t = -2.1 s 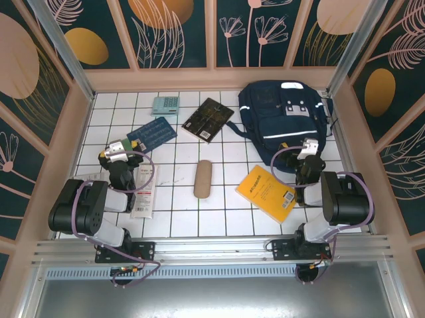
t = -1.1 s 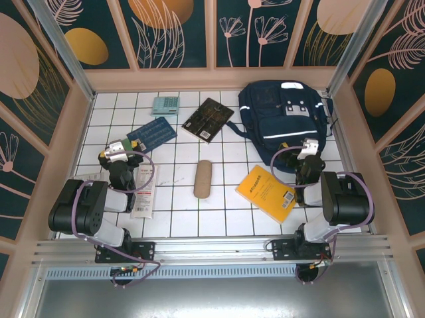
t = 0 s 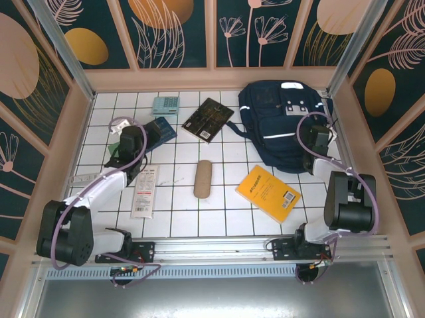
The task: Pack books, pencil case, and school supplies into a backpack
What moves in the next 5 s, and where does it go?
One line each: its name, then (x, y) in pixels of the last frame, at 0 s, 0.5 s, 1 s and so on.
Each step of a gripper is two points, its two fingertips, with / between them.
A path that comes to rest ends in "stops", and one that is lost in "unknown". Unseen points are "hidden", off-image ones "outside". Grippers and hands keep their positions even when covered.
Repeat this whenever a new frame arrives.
navy backpack: (283, 124) (278, 122) (270, 121) (261, 121) (259, 121) (259, 120) (259, 120) (259, 120) (256, 117) (252, 112) (250, 110)
left gripper: (136, 136)/(154, 122) (147, 139)/(162, 126) (155, 142)/(169, 129) (160, 143)/(174, 131) (203, 138)/(215, 138) (228, 143)/(236, 145) (245, 150)/(250, 152) (262, 157)/(264, 159) (255, 148)/(256, 150) (244, 135)/(246, 137) (239, 131)/(241, 133)
right gripper: (298, 138)/(309, 128) (288, 142)/(296, 133) (269, 143)/(277, 135) (246, 144)/(253, 136) (267, 144)/(274, 136) (278, 147)/(285, 138) (284, 150)/(291, 141) (290, 154)/(297, 144) (288, 153)/(296, 144) (280, 151)/(287, 144) (284, 146)/(290, 140)

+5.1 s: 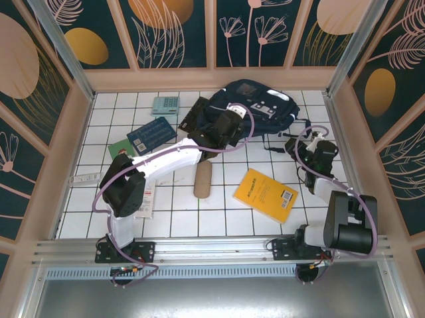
navy backpack: (250, 109) (248, 109) (248, 109) (246, 109) (245, 109) (245, 109) (244, 109) stops
left gripper: (238, 131)/(240, 133) (237, 129)/(238, 131) (235, 129)/(237, 131) (234, 129)/(236, 131) (233, 128)/(235, 130) (233, 127)/(234, 129) (231, 125)/(232, 127) (227, 121)/(228, 123) stops
right gripper: (285, 145)/(291, 138) (287, 142)/(292, 136) (281, 138)/(286, 132) (275, 134)/(279, 129) (272, 134)/(276, 129) (272, 131)/(275, 126) (271, 133)/(274, 127) (268, 137)/(272, 131) (267, 135)/(270, 130) (261, 136)/(263, 130) (261, 137)/(263, 131)

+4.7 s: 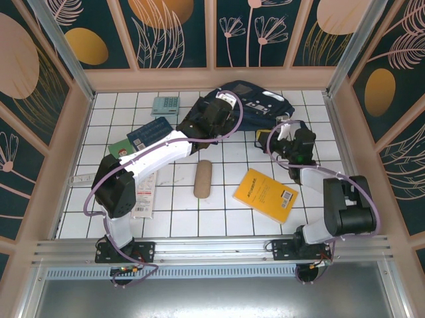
navy backpack: (242, 107) (240, 107) (239, 106) (238, 106) (238, 106) (237, 106) (235, 107) (234, 109) (238, 111) (239, 113) (239, 116)
left gripper: (228, 120)/(229, 122) (226, 119)/(228, 121) (225, 117)/(226, 119) (224, 117)/(226, 119) (224, 117)/(226, 119) (223, 115)/(224, 117) (220, 114)/(222, 116) (219, 116)/(220, 118) (222, 122)/(224, 124) (223, 129)/(225, 131) (222, 136)/(226, 139)
right gripper: (256, 136)/(258, 131) (264, 138)/(267, 132) (272, 139)/(275, 133) (266, 133)/(268, 129) (266, 131)/(268, 128) (254, 134)/(256, 130) (243, 135)/(245, 131) (244, 136)/(246, 130) (262, 135)/(266, 129) (266, 133)/(271, 127) (261, 131)/(267, 124)

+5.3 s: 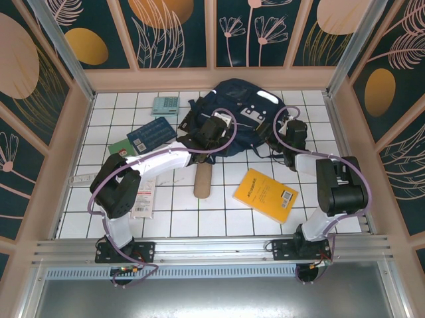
left gripper: (222, 140)/(226, 143) (234, 137)/(239, 140) (245, 133)/(251, 136) (253, 130)/(259, 133) (253, 128)/(257, 131) (254, 127)/(256, 129) (253, 125)/(254, 127) (251, 123)/(252, 125) (248, 118)/(250, 120) (246, 116)/(249, 118) (241, 116)/(247, 120)
right gripper: (258, 130)/(264, 123) (263, 139)/(270, 132) (268, 147)/(276, 140) (268, 153)/(276, 146) (262, 156)/(268, 149) (256, 159)/(260, 152) (252, 157)/(255, 151) (247, 155)/(251, 149) (243, 157)/(247, 152) (230, 158)/(234, 153) (216, 158)/(219, 153)

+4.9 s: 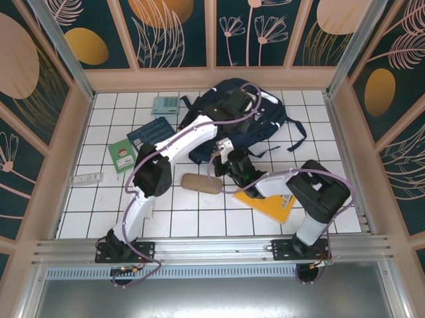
left gripper: (244, 116)/(250, 120) (229, 118)/(238, 122) (214, 121)/(226, 124) (206, 150)/(218, 154) (217, 159)/(226, 163) (220, 164)/(225, 166) (221, 165)/(225, 166) (223, 165)/(226, 166) (225, 163)/(228, 164) stops
right gripper: (213, 158)/(216, 153) (226, 158)/(229, 152) (239, 157)/(242, 151) (242, 156)/(247, 150) (240, 156)/(244, 150) (239, 152)/(243, 146) (239, 149)/(243, 145) (240, 147)/(243, 143) (243, 141)/(245, 138) stops

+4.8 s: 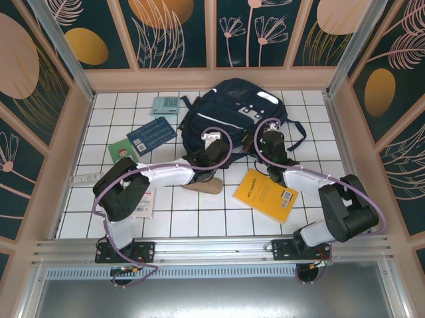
navy backpack: (233, 121) (234, 121) (234, 121) (234, 121) (235, 121) (231, 121) (236, 122) (239, 123) (241, 122) (245, 122) (250, 123)
left gripper: (225, 162)/(228, 164) (226, 162)/(229, 163) (226, 163)/(228, 164) (224, 163)/(227, 164) (218, 159)/(220, 161) (203, 153)/(206, 154) (212, 153)/(215, 157) (217, 154)/(220, 159) (220, 156)/(223, 160) (220, 155)/(222, 157) (212, 147)/(214, 150)
right gripper: (243, 140)/(246, 137) (244, 140)/(246, 137) (244, 140)/(246, 136) (246, 139)/(248, 136) (257, 136)/(259, 133) (273, 134)/(276, 130) (256, 150)/(261, 145) (244, 156)/(248, 151) (243, 153)/(246, 149) (257, 146)/(260, 142) (271, 141)/(274, 138)

